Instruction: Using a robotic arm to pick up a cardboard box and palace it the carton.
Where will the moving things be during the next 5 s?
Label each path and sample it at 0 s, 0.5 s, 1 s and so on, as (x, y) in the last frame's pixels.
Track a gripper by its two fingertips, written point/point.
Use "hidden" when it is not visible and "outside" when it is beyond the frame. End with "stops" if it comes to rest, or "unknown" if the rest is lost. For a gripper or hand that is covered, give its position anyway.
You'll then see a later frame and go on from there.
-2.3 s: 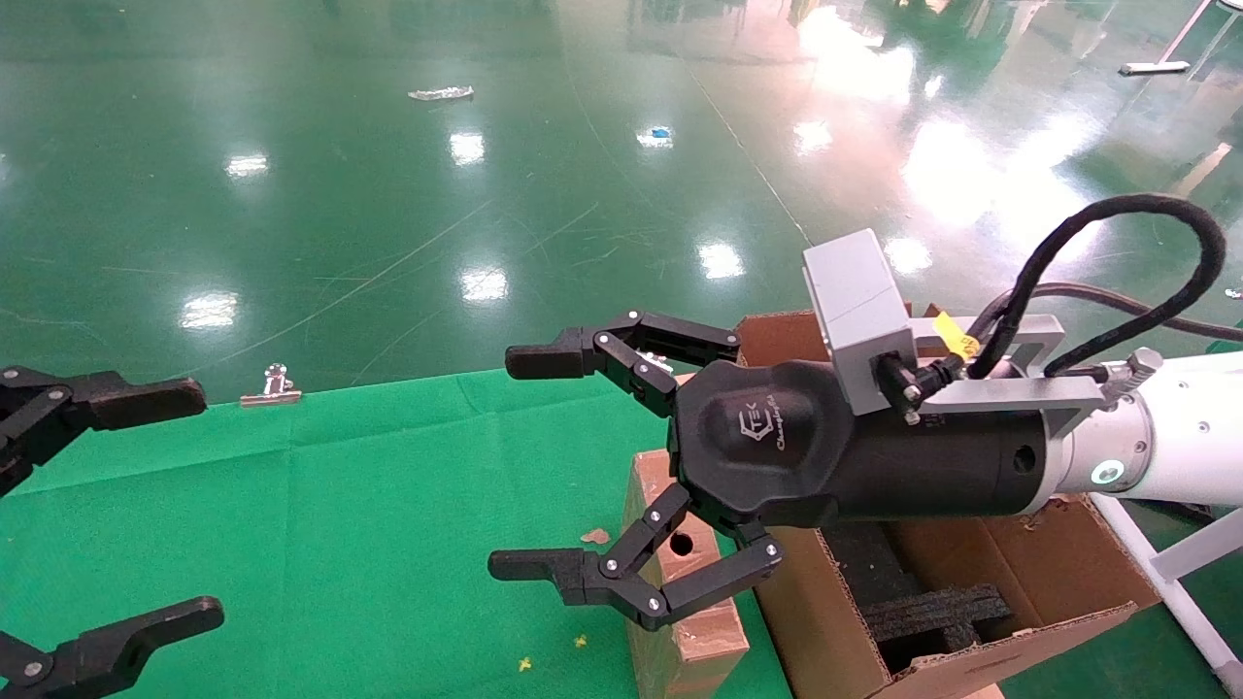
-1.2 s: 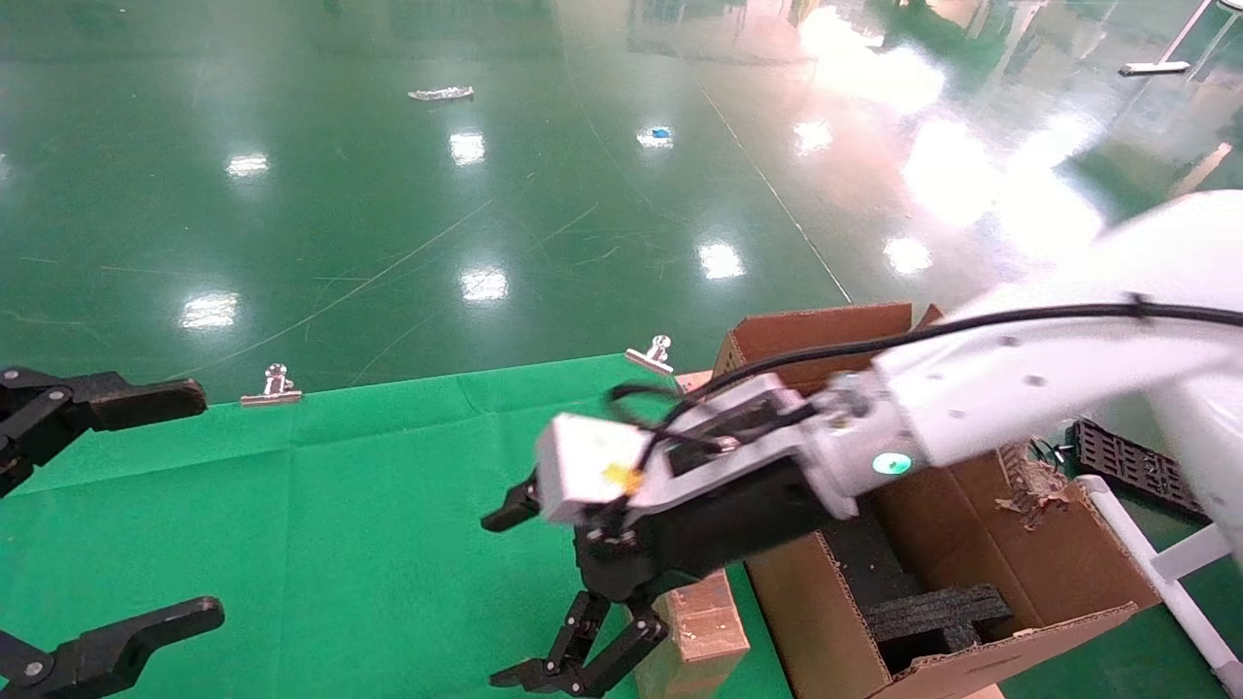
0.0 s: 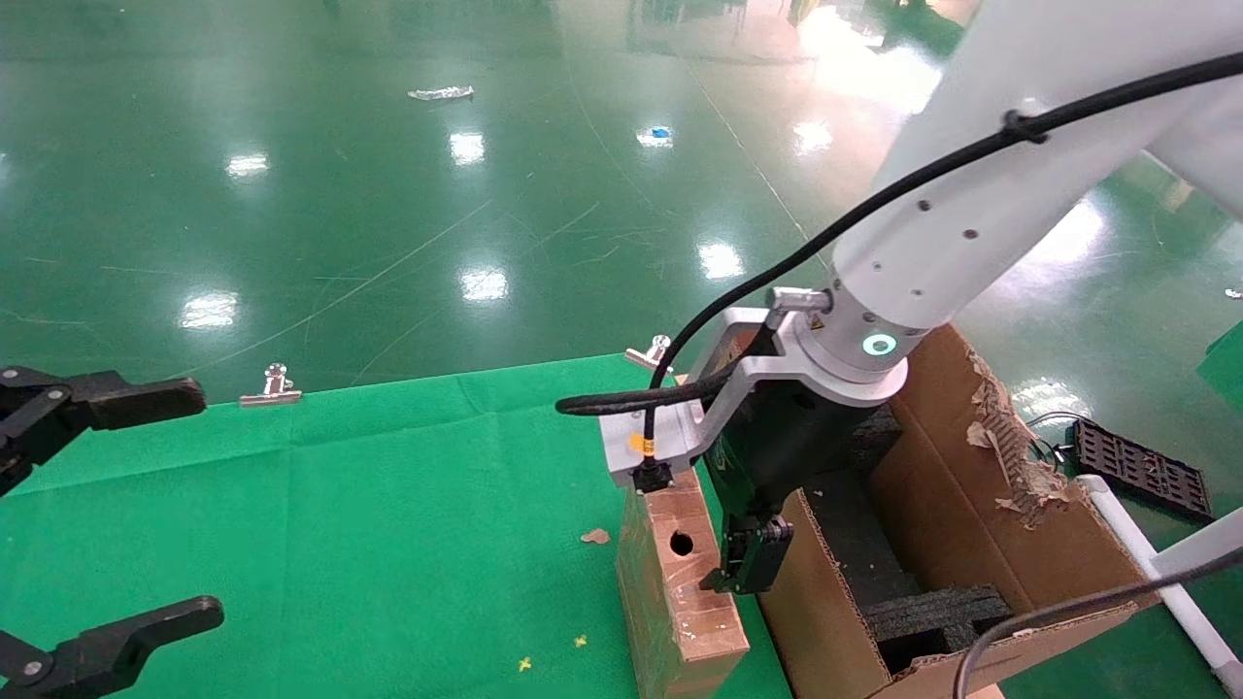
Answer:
small brown cardboard box: (678, 584) (678, 584) (678, 584) (678, 584) (678, 584) (658, 457) (741, 320) (928, 298) (990, 432) (975, 478) (952, 506)
robot's left gripper: outside/(44, 491) outside/(44, 491) outside/(44, 491) outside/(45, 491) (66, 692)/(58, 499) (95, 641)/(88, 525) (107, 596)/(105, 557) (108, 581)/(107, 570) (108, 591)/(106, 562) (98, 633)/(91, 530) (70, 686)/(62, 502)
robot's right gripper: (694, 579)/(670, 485) (682, 553)/(717, 478) (624, 558)/(690, 519) (630, 579)/(696, 539) (644, 594)/(700, 559) (652, 545)/(681, 525) (736, 299)/(750, 291) (935, 320)/(950, 314) (980, 422)/(995, 419) (979, 476)/(993, 473) (947, 512)/(959, 509)

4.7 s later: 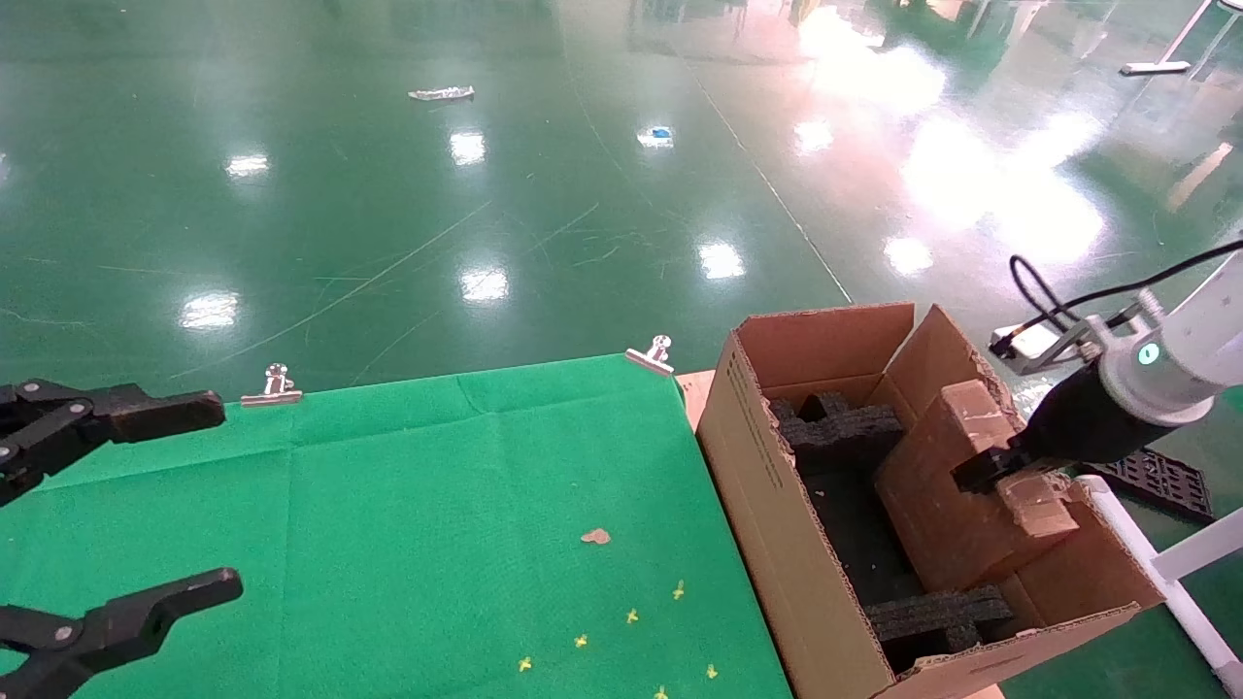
small brown cardboard box: (971, 489) (940, 516) (936, 518) (933, 520) (922, 525) (909, 531) stops
robot's left gripper: (88, 656)/(80, 516) outside/(53, 496) outside/(44, 491) stops
robot's right gripper: (970, 491)/(984, 488) (934, 520)/(945, 517) (926, 533)/(936, 530) (926, 538)/(942, 532) (913, 533)/(949, 519) (897, 479)/(950, 459) (881, 312)/(939, 288) (800, 263)/(852, 236) (658, 330)/(697, 292) (566, 390)/(596, 327) (521, 477)/(538, 366)

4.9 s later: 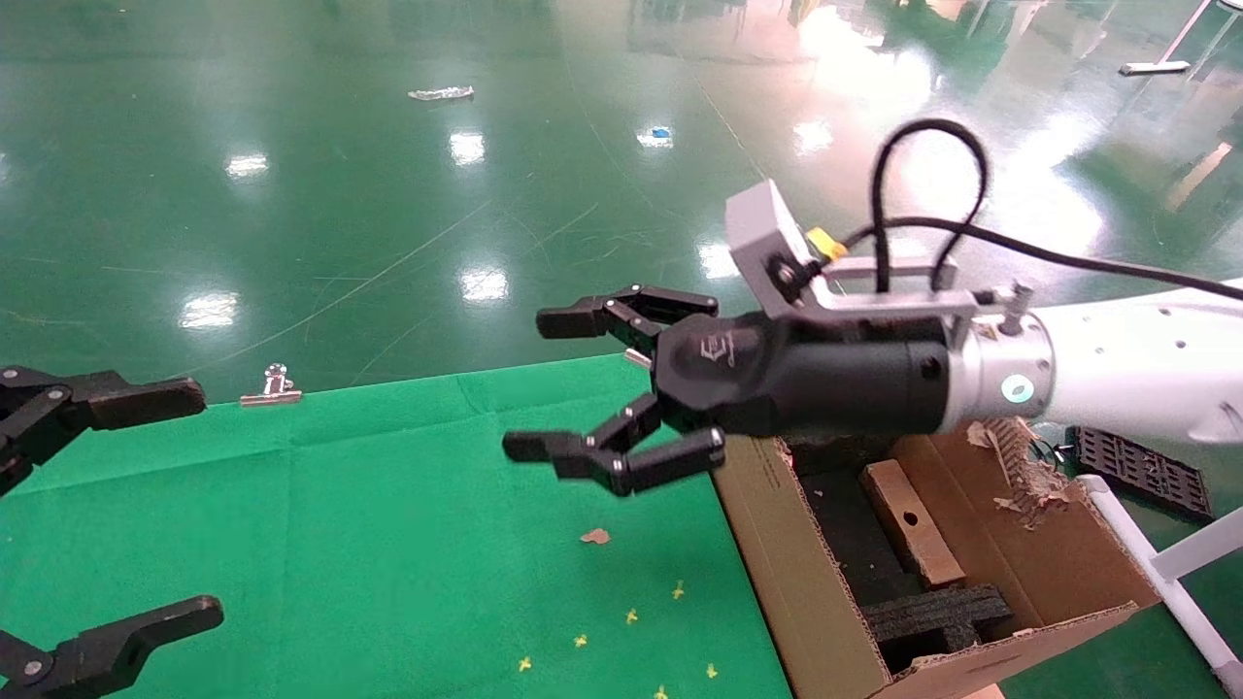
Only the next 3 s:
robot's right gripper: (526, 454)/(546, 356) (518, 574)/(523, 413) (519, 580)/(523, 416) (518, 571)/(524, 411) stops

